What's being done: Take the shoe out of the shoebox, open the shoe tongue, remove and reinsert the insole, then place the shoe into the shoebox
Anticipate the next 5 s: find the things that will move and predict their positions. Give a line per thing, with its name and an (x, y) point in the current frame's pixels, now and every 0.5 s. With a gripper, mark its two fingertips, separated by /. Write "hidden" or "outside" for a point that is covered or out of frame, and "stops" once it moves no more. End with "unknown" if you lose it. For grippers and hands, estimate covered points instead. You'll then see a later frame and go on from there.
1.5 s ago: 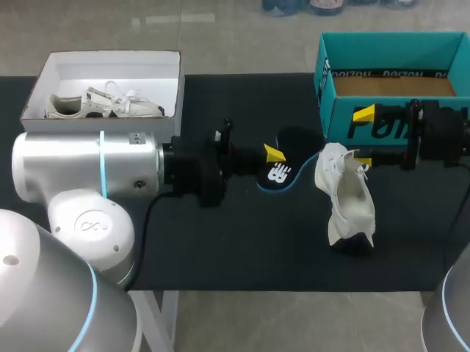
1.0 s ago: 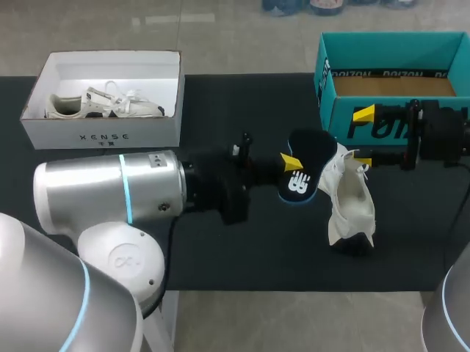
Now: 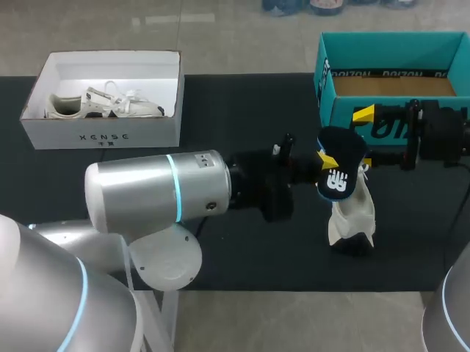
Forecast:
black insole with white logo: (341, 162) (344, 160) (348, 157) (349, 154) stops
robot's left gripper: (334, 165)/(333, 166) (352, 161)/(352, 162) (346, 160)/(345, 161) (347, 158)/(347, 159) (350, 154)/(346, 165) (322, 142)/(313, 180) (306, 145)/(300, 185) (306, 139)/(303, 182) (292, 111)/(303, 158) (274, 109)/(290, 153) (274, 110)/(291, 154)
robot's right gripper: (353, 119)/(352, 153) (353, 119)/(352, 153) (353, 121)/(352, 152) (353, 134)/(353, 139) stops

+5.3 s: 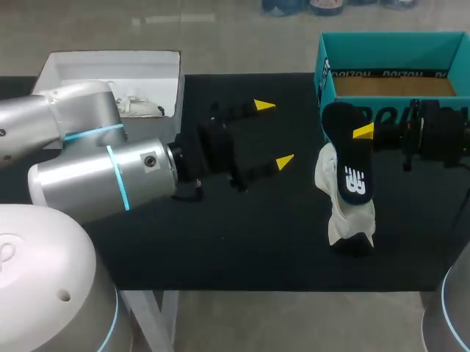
robot's left gripper: (274, 110)/(291, 154) (271, 105)/(292, 143) (257, 94)/(282, 116) (260, 98)/(289, 105) (258, 102)/(287, 95) (256, 102)/(283, 93) (255, 104)/(283, 94) (261, 92)/(287, 73) (261, 86)/(282, 52) (259, 83)/(285, 53) (259, 90)/(293, 75)

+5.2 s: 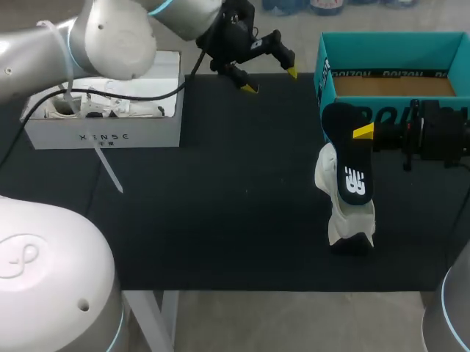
robot's left gripper: (260, 87)/(295, 73) (261, 87)/(295, 74) (283, 92)/(314, 88) (285, 94)/(306, 106) (289, 88)/(304, 106) (313, 83)/(317, 107) (308, 79)/(290, 106) (317, 88)/(302, 119) (297, 86)/(285, 119) stops

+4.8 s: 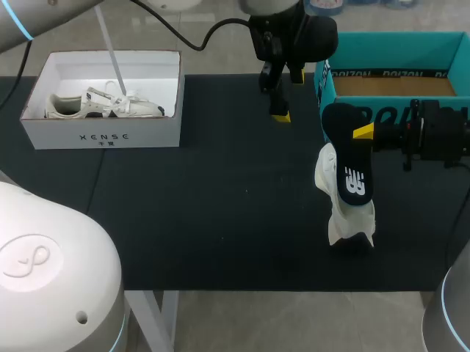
robot's left gripper: (297, 86)/(285, 119) (314, 93)/(298, 130) (291, 128)/(267, 172) (258, 136)/(235, 183) (249, 132)/(239, 182) (241, 126)/(247, 178) (267, 128)/(264, 170) (304, 136)/(298, 170) (339, 134)/(330, 166) (356, 134)/(348, 158) (346, 137)/(341, 154)

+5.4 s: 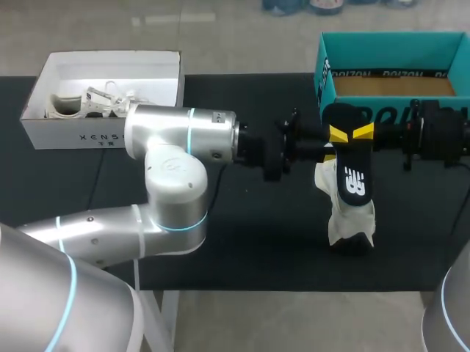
black insole with white logo: (350, 152) (350, 155) (350, 161) (348, 172) (347, 180) (347, 184) (347, 188) stops
robot's left gripper: (347, 141)/(343, 152) (348, 148)/(347, 150) (343, 156)/(343, 158) (337, 165)/(337, 167) (344, 173)/(343, 175) (344, 174)/(343, 175) (342, 179)/(342, 181) stops
robot's right gripper: (353, 136)/(353, 138) (353, 135)/(353, 138) (381, 123)/(385, 149) (409, 121)/(422, 148) (410, 138)/(430, 159) (438, 177)/(459, 180) (467, 191)/outside (465, 188)/outside (464, 188)/outside (465, 188)/outside outside

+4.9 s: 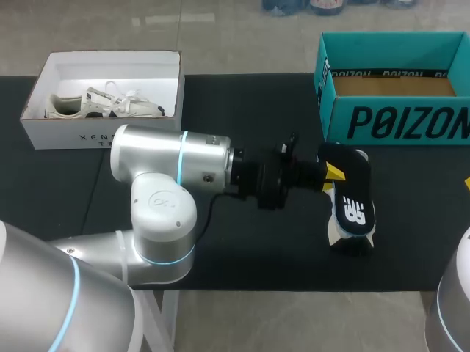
black insole with white logo: (349, 188) (349, 188) (351, 198) (355, 213) (356, 215) (357, 213) (354, 208) (354, 201) (357, 198) (355, 200) (353, 202)
robot's left gripper: (343, 179)/(343, 181) (343, 179)/(343, 181) (344, 181)/(343, 182) (352, 203)/(351, 205) (356, 214)/(355, 215) (362, 211)/(361, 212) (355, 211)/(355, 213) (354, 201)/(353, 203) (360, 202)/(360, 204) (358, 197)/(358, 199) (360, 190)/(353, 210)
robot's right gripper: (468, 187)/outside outside outside stops

